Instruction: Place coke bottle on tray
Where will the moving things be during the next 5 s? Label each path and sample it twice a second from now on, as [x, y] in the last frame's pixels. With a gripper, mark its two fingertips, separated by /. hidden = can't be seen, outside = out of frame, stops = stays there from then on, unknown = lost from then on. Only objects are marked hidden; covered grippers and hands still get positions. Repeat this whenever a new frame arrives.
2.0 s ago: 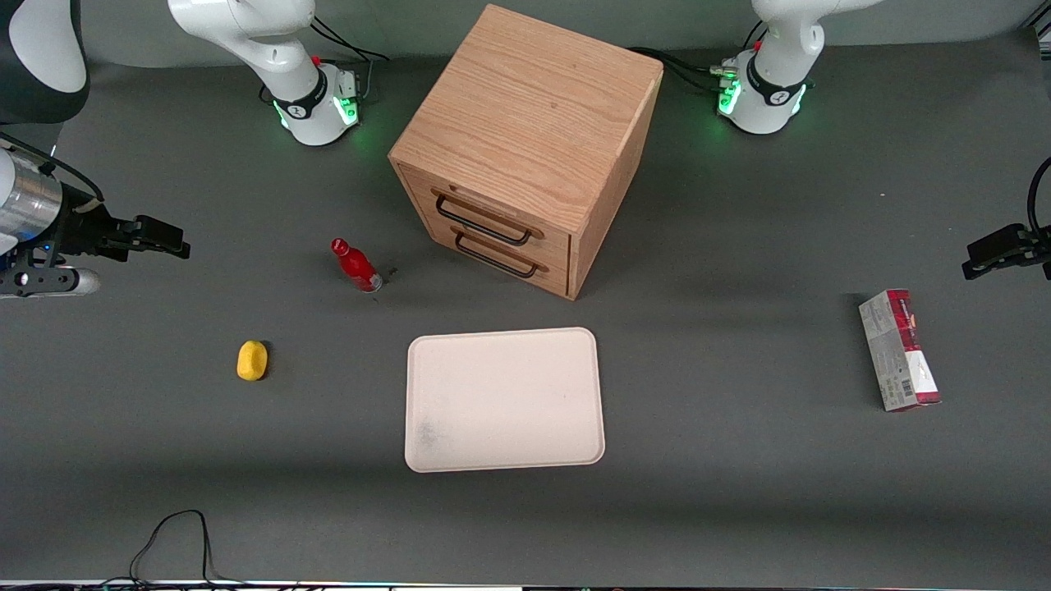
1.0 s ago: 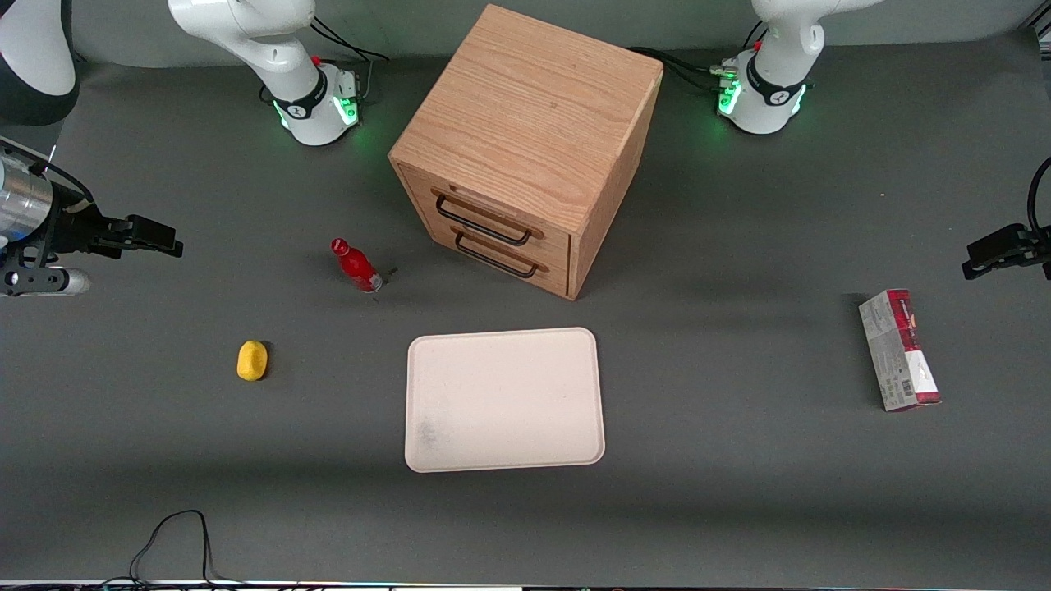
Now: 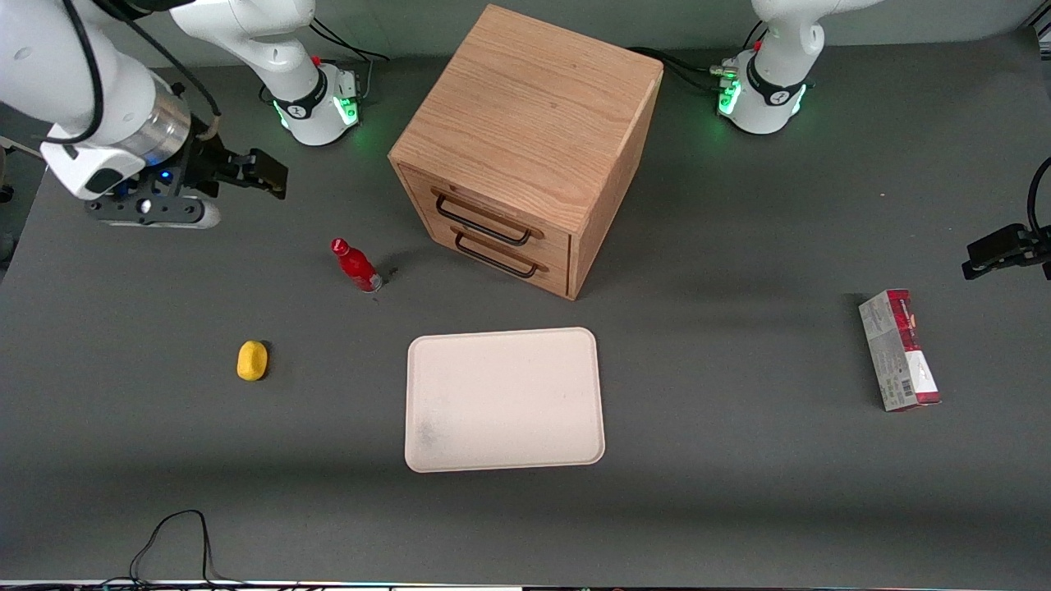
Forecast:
red coke bottle: [358, 266] [358, 266] [358, 266] [358, 266] [358, 266] [358, 266] [358, 266] [359, 266] [361, 267] [360, 268] [335, 266]
gripper: [220, 190]/[282, 192] [236, 175]/[297, 175] [277, 217]/[332, 218] [307, 243]/[355, 243] [314, 247]/[359, 248] [325, 249]/[369, 248] [324, 250]/[369, 248] [325, 251]/[368, 248] [339, 252]/[357, 251] [340, 252]/[355, 251] [313, 251]/[329, 251]

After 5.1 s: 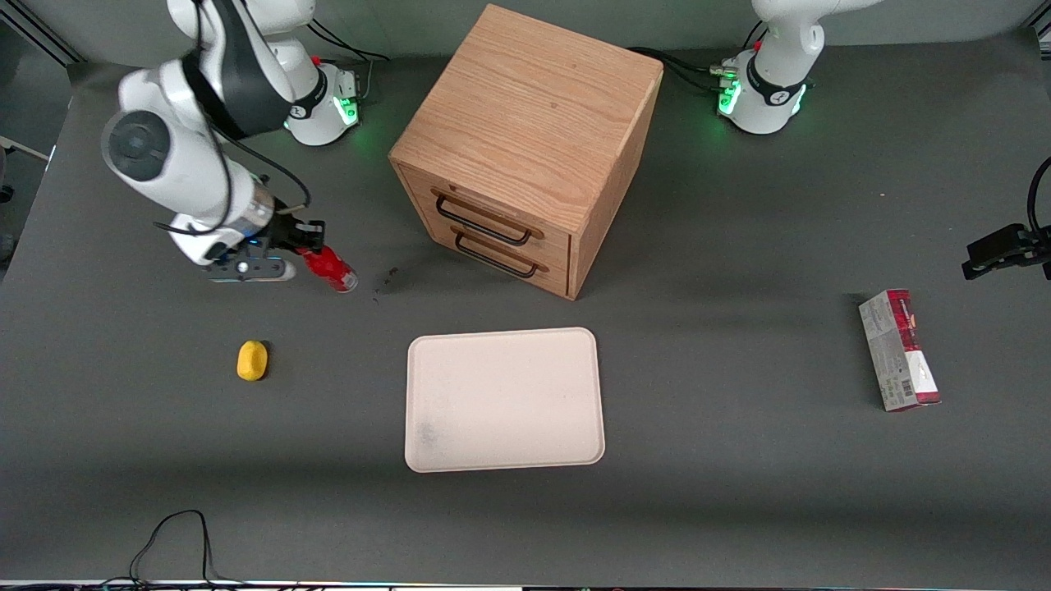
red coke bottle: [328, 266] [298, 277] [291, 309] [342, 363] [383, 406] [401, 419] [415, 424] stops
gripper: [301, 249]/[317, 248] [223, 224]/[243, 224] [227, 281]/[246, 283] [318, 356]/[335, 362] [359, 393]/[375, 400] [384, 403]/[399, 410] [396, 410]/[411, 417] [398, 409]/[417, 418] [385, 402]/[429, 423] [372, 389]/[418, 410] [281, 328]/[336, 337]

